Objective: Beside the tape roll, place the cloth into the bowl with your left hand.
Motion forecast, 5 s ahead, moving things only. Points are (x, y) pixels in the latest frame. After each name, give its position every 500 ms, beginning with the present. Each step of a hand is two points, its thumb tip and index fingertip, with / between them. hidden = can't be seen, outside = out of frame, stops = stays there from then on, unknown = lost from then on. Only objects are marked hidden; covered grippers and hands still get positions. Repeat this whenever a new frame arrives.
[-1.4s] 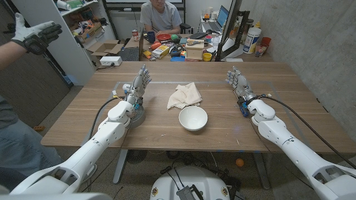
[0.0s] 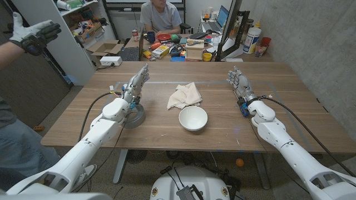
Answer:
left robot hand: (147, 64)/(148, 69) (152, 67)/(151, 66) (157, 70)/(154, 63) (162, 73)/(159, 62) (169, 79)/(169, 65) (172, 83)/(175, 67) (176, 86)/(179, 71) (179, 90)/(183, 75) (181, 95)/(185, 80) (185, 98)/(189, 83) (187, 99)/(191, 85)
right robot hand: (235, 66)/(230, 72) (236, 66)/(231, 71) (237, 66)/(232, 70) (238, 65)/(233, 69) (238, 65)/(232, 69) (238, 66)/(232, 69) (239, 66)/(233, 70) (239, 66)/(233, 70) (239, 67)/(233, 70) (241, 68)/(234, 71) (242, 68)/(235, 71)
gloved human hand: (16, 12)/(52, 21) (12, 11)/(49, 20) (8, 11)/(45, 18) (5, 10)/(43, 17) (7, 11)/(44, 17) (8, 11)/(45, 18) (9, 11)/(46, 18) (11, 12)/(47, 19) (14, 14)/(50, 20) (16, 15)/(51, 22) (18, 17)/(52, 23)

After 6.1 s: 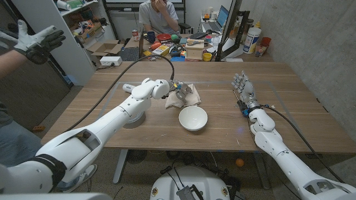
cream cloth: (184, 97) (183, 98) (183, 97) (184, 94) (185, 91) (188, 90) (191, 90) (194, 98) (194, 105) (193, 112) (193, 114)
left robot hand: (186, 102)/(191, 92) (184, 99)/(190, 93) (183, 96)/(190, 92) (183, 92)/(191, 89) (183, 88)/(192, 85) (186, 87)/(196, 84) (190, 88)/(200, 86) (193, 95)/(203, 94) (193, 102)/(203, 101) (192, 108)/(202, 107) (192, 113)/(202, 111)
right robot hand: (243, 71)/(236, 74) (243, 72)/(236, 75) (244, 72)/(237, 75) (245, 70)/(238, 73) (246, 67)/(239, 70) stops
gloved human hand: (21, 20)/(55, 27) (21, 21)/(55, 28) (18, 19)/(53, 26) (12, 14)/(49, 21) (7, 8)/(44, 16) (5, 8)/(43, 15) (3, 7)/(41, 15) (4, 9)/(43, 16) (8, 10)/(45, 17) stops

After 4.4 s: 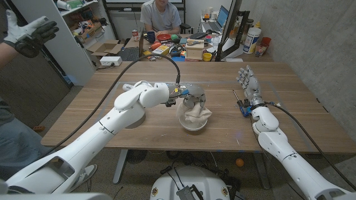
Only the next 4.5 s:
cream cloth: (194, 111) (193, 114) (192, 116) (192, 118) (191, 118) (191, 118) (190, 119) (190, 121) stops
left robot hand: (192, 107)/(202, 107) (192, 112)/(202, 110) (192, 117)/(202, 114) (192, 119)/(202, 115) (193, 119)/(204, 113) (194, 119)/(205, 111) (195, 114)/(204, 106) (195, 106)/(202, 97) (192, 95)/(199, 84) (186, 83)/(194, 68)
gloved human hand: (9, 10)/(46, 17) (9, 10)/(46, 17) (9, 10)/(46, 17) (10, 10)/(46, 18) (10, 11)/(46, 18) (10, 12)/(47, 19) (10, 11)/(46, 19) (8, 10)/(44, 17) (4, 12)/(39, 14) (0, 17)/(31, 9)

